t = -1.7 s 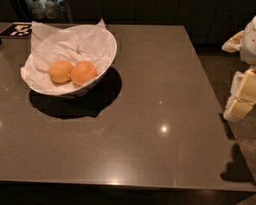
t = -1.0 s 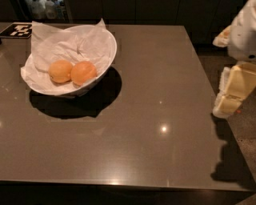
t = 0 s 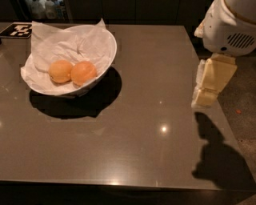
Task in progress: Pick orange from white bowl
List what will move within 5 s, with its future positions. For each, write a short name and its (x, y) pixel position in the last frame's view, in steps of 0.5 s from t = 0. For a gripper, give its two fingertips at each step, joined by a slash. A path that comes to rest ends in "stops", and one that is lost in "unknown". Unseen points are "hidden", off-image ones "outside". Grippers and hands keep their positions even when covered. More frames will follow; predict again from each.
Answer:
robot gripper: (199, 106)/(197, 34) (163, 101)/(166, 31) (141, 94)/(147, 27) (127, 85)/(132, 22) (122, 80)/(126, 18) (109, 75)/(114, 15) (95, 71)/(101, 16) (85, 68)/(92, 18) (83, 68)/(93, 23) (81, 70)/(96, 30) (79, 72)/(98, 36)

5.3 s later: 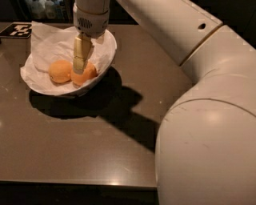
robot gripper: (78, 72)/(100, 41) (77, 73)/(98, 46) (76, 76)/(96, 54) (77, 80)/(95, 61) (77, 82)/(94, 65) (74, 82)/(92, 62) (72, 79)/(90, 58) (72, 80)/(90, 60) (73, 83)/(90, 63) (74, 85)/(90, 66) (75, 85)/(90, 67)

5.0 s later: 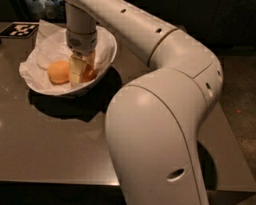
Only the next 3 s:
orange: (82, 73) (82, 73) (80, 69) (77, 64) (74, 58) (81, 55) (92, 52)
robot gripper: (75, 85)/(90, 67) (75, 85)/(90, 68) (75, 81)/(87, 64) (74, 76)/(84, 57) (73, 70)/(81, 51) (82, 69)/(86, 47) (94, 68)/(95, 43)

